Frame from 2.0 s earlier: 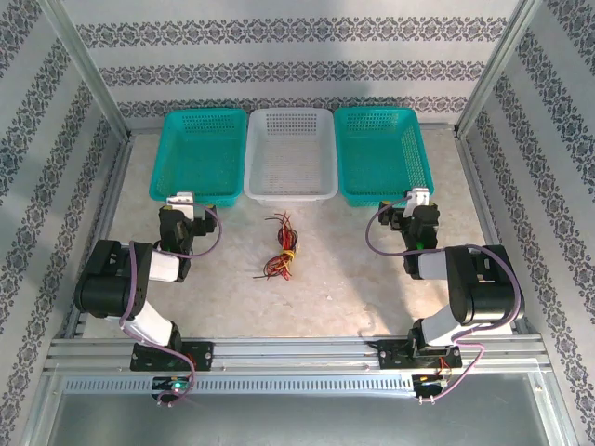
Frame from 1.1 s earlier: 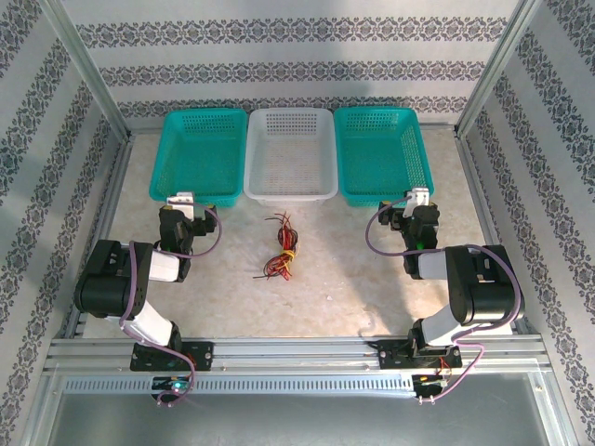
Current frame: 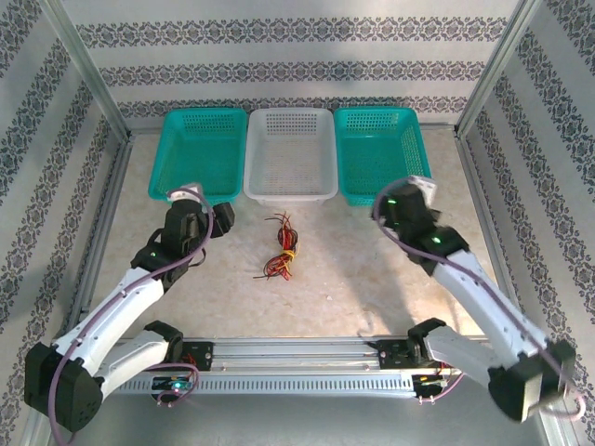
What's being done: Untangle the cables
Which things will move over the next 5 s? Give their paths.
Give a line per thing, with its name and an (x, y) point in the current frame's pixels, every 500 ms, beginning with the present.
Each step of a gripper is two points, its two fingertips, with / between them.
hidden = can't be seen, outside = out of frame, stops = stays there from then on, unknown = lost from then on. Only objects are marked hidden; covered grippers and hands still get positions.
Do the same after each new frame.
tangled cable bundle: (283, 251) (283, 251) (283, 251) (283, 252) (281, 244) (276, 230) (273, 219) (275, 220) (276, 220) (276, 220) (277, 214)
yellow cable: (287, 253) (287, 253) (287, 253) (286, 252) (281, 240) (277, 229) (275, 220) (277, 221) (279, 221) (279, 221) (281, 215)
black cable: (283, 249) (283, 249) hidden (282, 253) (281, 246) (277, 232) (274, 221) (275, 222) (276, 222) (276, 222) (277, 216)
black cable: (284, 247) (284, 247) (283, 248) (282, 252) (281, 245) (276, 231) (273, 219) (274, 220) (275, 220) (275, 220) (276, 214)
red cable: (283, 252) (283, 252) (283, 252) (284, 252) (281, 241) (276, 227) (273, 217) (276, 219) (278, 221) (278, 221) (279, 215)
robot's left gripper: (201, 212)/(225, 206) (217, 200)/(236, 195) (223, 213)/(240, 207) (225, 217)/(245, 210) (236, 218)/(262, 213) (259, 207)/(276, 209) (273, 203)/(274, 203) (272, 204)/(274, 204) (277, 205)/(278, 205) stops
robot's right gripper: (385, 201)/(421, 212) (295, 241)/(330, 241) (270, 261)/(299, 261) (280, 264)/(283, 264) (289, 248)/(291, 247) (283, 235)/(284, 234) (281, 233)/(295, 223) (284, 198)/(301, 191) (285, 201)/(290, 200) (284, 204)/(296, 202) (292, 208)/(292, 208)

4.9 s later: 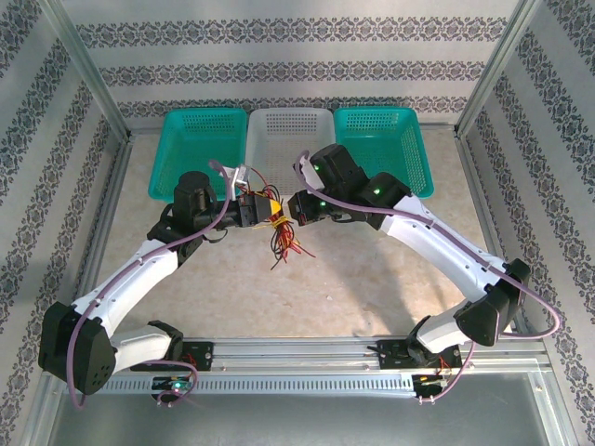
tangled cable bundle: (276, 220) (281, 188) (278, 177) (270, 180) (261, 183) (258, 177) (256, 171) (253, 164) (214, 110) (219, 183) (220, 209)
yellow cable: (279, 221) (287, 190) (287, 175) (281, 172) (275, 168) (276, 166) (278, 164) (279, 162) (233, 161) (318, 163) (381, 206)
black cable: (276, 222) (282, 190) (279, 178) (271, 181) (262, 183) (260, 177) (258, 171) (256, 164) (214, 108) (220, 182) (223, 206)
black cable: (275, 220) (281, 188) (278, 176) (270, 179) (261, 182) (259, 176) (256, 169) (254, 163) (212, 108) (219, 183) (221, 208)
red cable: (278, 221) (283, 190) (280, 179) (272, 182) (264, 185) (261, 179) (258, 173) (255, 167) (217, 111) (222, 185) (222, 211)
robot's left gripper: (278, 206)/(279, 206) (283, 184)/(284, 184) (254, 148)/(255, 148) (219, 150)/(220, 149) (255, 167)/(256, 167) (220, 122)/(221, 122) (228, 164)/(230, 164) (249, 142)/(248, 143) (198, 95)/(200, 94) (207, 175)/(209, 174) (205, 201)/(207, 199)
robot's right gripper: (291, 209)/(292, 209) (299, 185)/(299, 185) (287, 193)/(287, 193) (260, 196)/(260, 196) (305, 112)/(305, 112) (260, 200)/(260, 200) (276, 154)/(276, 154) (315, 129)/(315, 129) (281, 221)/(281, 221) (415, 135)/(415, 135) (453, 168)/(454, 168)

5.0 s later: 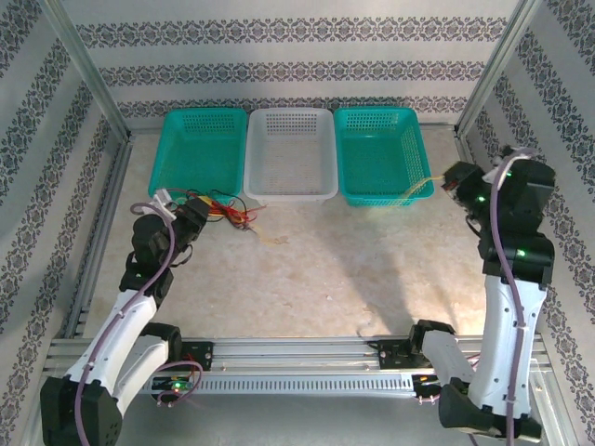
tangled cable bundle: (220, 209) (226, 236) (272, 263) stops
yellow cable: (381, 206) (365, 193) (370, 212) (350, 215) (331, 217) (318, 219) (290, 207) (211, 133) (200, 124) (201, 141) (198, 140)
black cable: (223, 206) (231, 235) (276, 263) (273, 262) (270, 261) stops
black cable: (221, 208) (229, 237) (273, 263) (269, 262) (265, 261) stops
red cable: (222, 211) (228, 237) (273, 265) (271, 264) stops
robot's left gripper: (206, 201)/(208, 199) (226, 226)/(228, 224) (259, 246)/(281, 233) (198, 195)/(226, 186) (296, 191)/(312, 203) (320, 220)/(327, 228) (310, 211)/(310, 211) (200, 101)/(200, 101) (196, 121)/(208, 117) (189, 134)/(211, 126) (228, 234)/(244, 231)
robot's right gripper: (451, 168)/(452, 168) (478, 153)/(478, 154) (456, 145)/(456, 145) (423, 135)/(423, 135) (376, 128)/(377, 128) (355, 120)/(355, 120) (353, 120)/(366, 125) (348, 194)/(363, 200) (322, 211)/(336, 215) (311, 223)/(326, 225) (284, 250)/(298, 249)

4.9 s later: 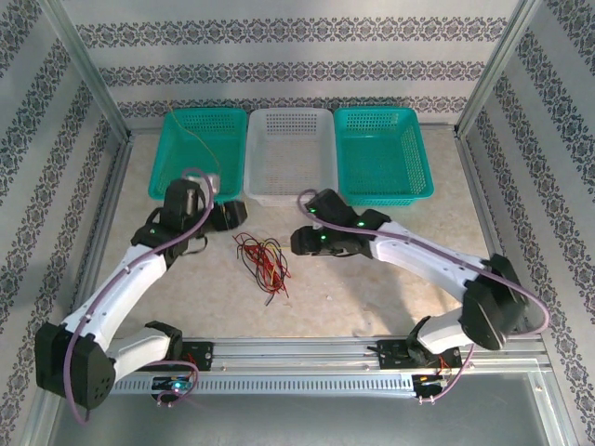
tangled cable bundle: (266, 263) (274, 255) (282, 247) (288, 238) (293, 233) (299, 235) (299, 235) (299, 235) (299, 235) (299, 235) (301, 241)
black cable: (268, 260) (276, 248) (284, 235) (292, 214) (308, 172) (329, 146) (346, 158) (363, 169) (372, 174) stops
black cable: (263, 260) (271, 254) (278, 248) (283, 241) (287, 236) (293, 237) (293, 237) (293, 237) (293, 237) (293, 237) (295, 241)
red cable: (267, 263) (276, 255) (286, 247) (293, 237) (297, 229) (302, 229) (302, 229) (302, 229) (302, 229) (302, 229) (302, 234)
robot's left gripper: (227, 211)/(244, 208) (240, 247)/(256, 240) (259, 243)/(273, 239) (277, 233)/(291, 231) (282, 220)/(296, 218) (282, 232)/(296, 229) (271, 231)/(286, 227) (261, 229)/(278, 225) (259, 233)/(277, 230) (257, 236)/(278, 236) (270, 237)/(276, 238)
robot's right gripper: (295, 246)/(311, 246) (280, 264)/(290, 263) (287, 237)/(287, 237) (302, 197)/(303, 197) (323, 157)/(323, 157) (367, 126)/(367, 125) (413, 116)/(414, 117) (416, 102)/(421, 105) (372, 151)/(389, 157) (333, 223)/(350, 224) (334, 214)/(350, 216)

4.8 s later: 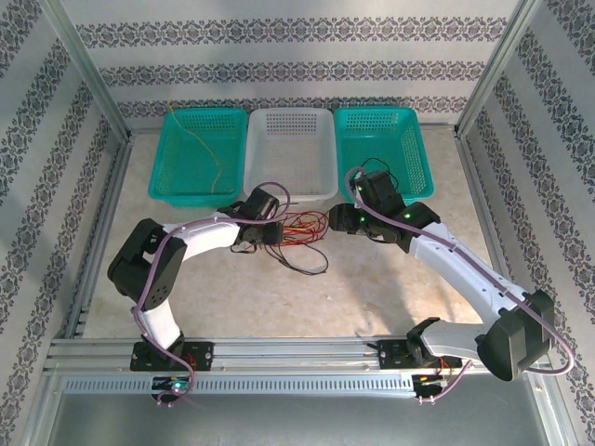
tangled cable bundle: (299, 235) (304, 249) (307, 257) (307, 257) (307, 258) (308, 261) (304, 264) (292, 265) (294, 265) stops
black cable: (293, 237) (298, 248) (301, 255) (301, 255) (302, 255) (303, 255) (302, 246) (298, 234) stops
red cable: (302, 229) (303, 243) (303, 252) (303, 252) (303, 253) (305, 258) (302, 261) (292, 259) (295, 257) (300, 256) (300, 256)
robot's left gripper: (265, 234)/(277, 235) (279, 251)/(288, 253) (272, 234)/(283, 236) (270, 235)/(282, 236) (283, 242)/(294, 243) (296, 237)/(296, 237) (308, 198)/(308, 198) (299, 154)/(299, 154) (297, 157)/(297, 157) (300, 159)/(300, 159) (295, 154)/(295, 155)
robot's right gripper: (333, 218)/(349, 220) (335, 210)/(351, 213) (332, 221)/(347, 223) (326, 229)/(341, 231) (317, 240)/(331, 241) (317, 237)/(332, 239) (309, 231)/(326, 234) (310, 238)/(325, 241) (326, 203)/(347, 203) (293, 199)/(309, 192) (288, 198)/(309, 189)

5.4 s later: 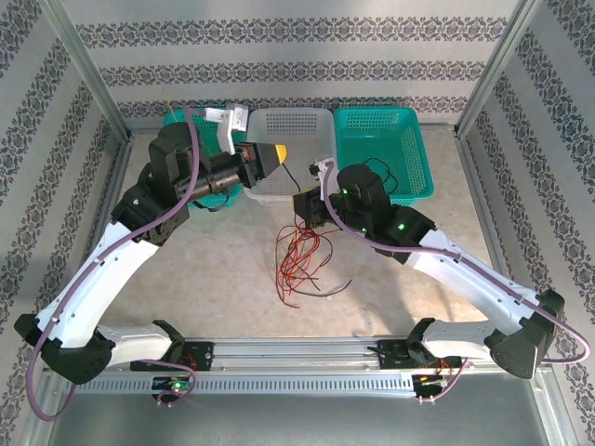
black cable: (301, 226) (311, 181) (358, 141) (414, 71) (398, 143) (370, 165) hidden (371, 174) stops
red cable: (302, 252) (294, 253) (303, 248) (303, 248) (303, 248) (303, 248) (303, 248) (303, 248) (302, 249) (305, 240) (298, 183)
robot's left gripper: (284, 149)/(284, 149) (266, 177)/(286, 177) (285, 227)/(301, 224) (282, 227)/(297, 225) (270, 229)/(286, 229) (266, 233)/(283, 234) (271, 245)/(282, 245) (284, 255)/(291, 257) (286, 264)/(286, 264) (301, 218)/(301, 218) (287, 172)/(287, 172)
robot's right gripper: (292, 198)/(294, 197) (313, 157)/(314, 157) (334, 112)/(335, 112) (414, 60)/(414, 61) (406, 98)/(407, 98) (384, 139)/(400, 143) (333, 209)/(350, 210) (319, 236)/(335, 239) (316, 231)/(331, 234) (310, 229)/(326, 233) (307, 241)/(317, 245)

